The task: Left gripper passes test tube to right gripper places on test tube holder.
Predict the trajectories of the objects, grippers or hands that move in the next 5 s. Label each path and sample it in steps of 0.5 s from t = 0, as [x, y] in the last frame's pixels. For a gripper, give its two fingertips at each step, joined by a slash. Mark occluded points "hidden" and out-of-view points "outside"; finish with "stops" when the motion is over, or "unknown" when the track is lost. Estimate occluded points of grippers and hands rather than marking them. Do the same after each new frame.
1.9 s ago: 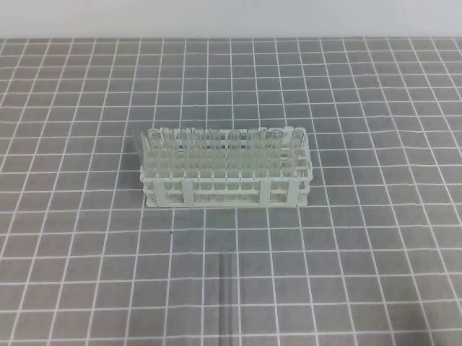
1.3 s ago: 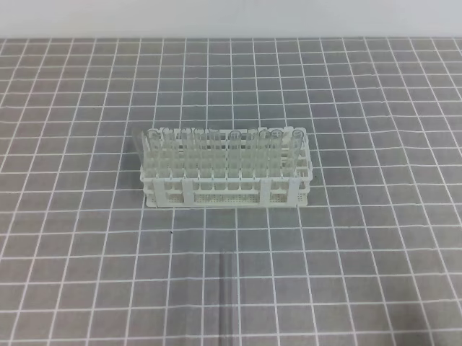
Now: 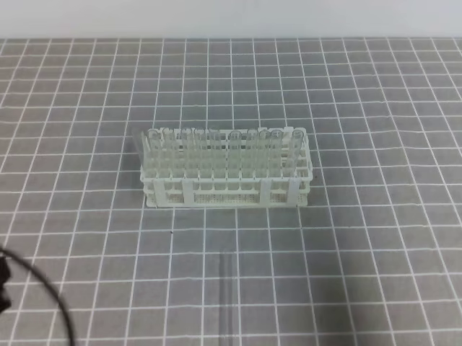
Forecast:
clear glass test tube: [227, 301] [227, 301] [227, 301] [227, 301] [227, 301] [227, 301] hidden hidden [271, 202] [225, 199] [205, 195]
left gripper: outside outside [206, 275]/[222, 294] [235, 299]/[260, 313] [216, 314]/[254, 324] [209, 336]/[245, 342] [213, 340]/[243, 344] [219, 343]/[235, 345] [239, 264]/[251, 271] [205, 242]/[220, 252] [194, 245]/[211, 255]
right gripper: outside outside outside outside outside outside outside outside [449, 292]/[450, 280] [403, 259]/[406, 246] [332, 221]/[338, 209]

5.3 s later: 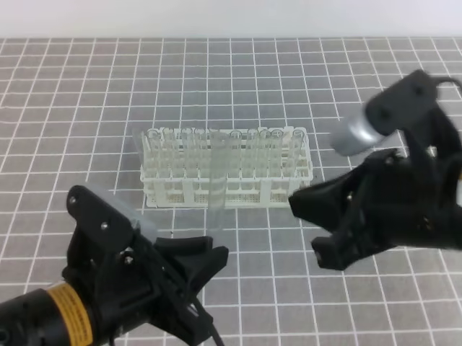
clear glass test tube: [217, 192] [224, 195] [232, 198] [233, 200] [229, 199] [230, 200] [229, 199] [227, 197] [227, 201] [241, 206] [254, 212]
left gripper: [210, 241]/[227, 252] [218, 242]/[234, 254] [226, 244]/[241, 256] [229, 242]/[245, 255] [228, 239]/[244, 252] [227, 239]/[243, 253] [226, 238]/[243, 251] [225, 236]/[242, 250] [223, 234]/[244, 249] [204, 220]/[222, 237] [117, 263]/[128, 277]
right gripper: [291, 205]/[299, 194] [280, 195]/[301, 175] [268, 186]/[302, 157] [241, 187]/[282, 151] [201, 190]/[241, 154] [187, 180]/[224, 147] [190, 175]/[218, 149] [196, 170]/[214, 153] [198, 173]/[214, 158] [212, 180]/[228, 166] [225, 188]/[241, 173]

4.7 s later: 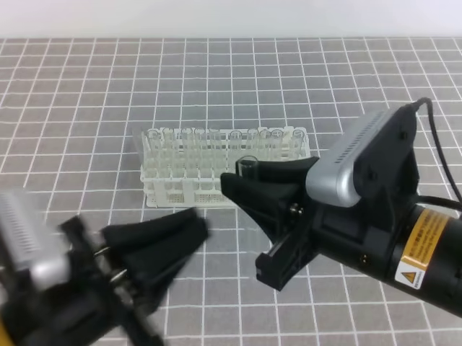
clear glass test tube: [251, 208] [256, 213] [256, 214] [256, 215] [280, 194] [332, 138] [376, 91] [342, 95] [319, 107] [311, 121] [309, 128]
left gripper: [193, 213]/[206, 229] [93, 287]/[103, 299] [99, 322]/[108, 332] [102, 337]/[110, 345] stops
right gripper: [222, 182]/[238, 168] [226, 190]/[242, 175] [226, 191]/[242, 176] [226, 192]/[243, 177] [255, 162]/[272, 150] [322, 93]/[340, 85] [373, 50]/[394, 47] [337, 53]/[358, 50] [314, 66]/[334, 61] [306, 82]/[324, 78] [305, 90]/[323, 86]

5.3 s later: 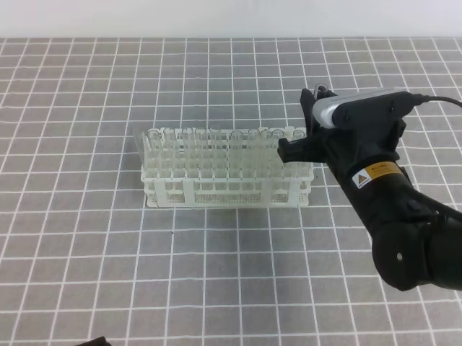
clear glass test tube: [309, 131] [309, 132] [309, 133] [308, 134] [308, 137] [308, 138] [307, 145] [306, 155] [305, 163] stops
right gripper: [305, 93]/[323, 89] [305, 94]/[323, 89] [305, 94]/[323, 90] [305, 96]/[323, 92] [304, 98]/[322, 96] [304, 99]/[322, 96] [311, 92]/[328, 88] [322, 80]/[337, 74] [345, 86]/[357, 76] [399, 145]/[409, 129] [434, 182]/[443, 163]

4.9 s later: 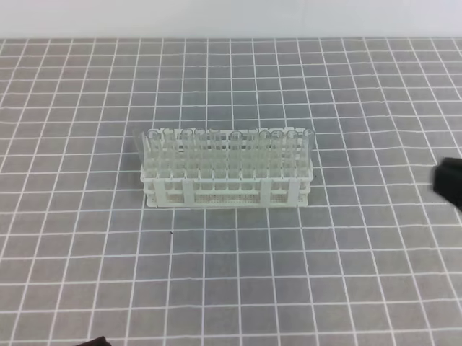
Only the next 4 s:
left gripper: [102, 337]/[110, 345] [102, 337]/[110, 345] [102, 337]/[110, 345] [102, 337]/[110, 345] [102, 337]/[110, 345] [99, 327]/[109, 338] outside outside outside

